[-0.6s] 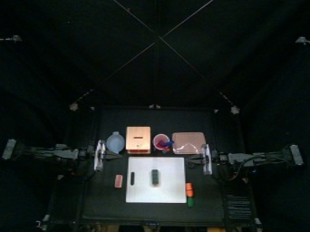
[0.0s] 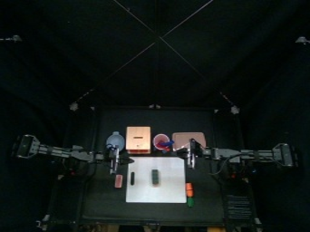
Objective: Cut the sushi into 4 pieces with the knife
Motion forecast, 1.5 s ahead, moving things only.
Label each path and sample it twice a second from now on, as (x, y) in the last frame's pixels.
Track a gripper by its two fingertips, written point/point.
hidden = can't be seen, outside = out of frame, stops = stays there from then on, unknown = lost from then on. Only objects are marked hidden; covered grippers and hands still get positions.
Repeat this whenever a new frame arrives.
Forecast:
right gripper: (173, 151)/(173, 153) (160, 143)/(159, 152) (156, 141)/(156, 152) (156, 141)/(155, 151)

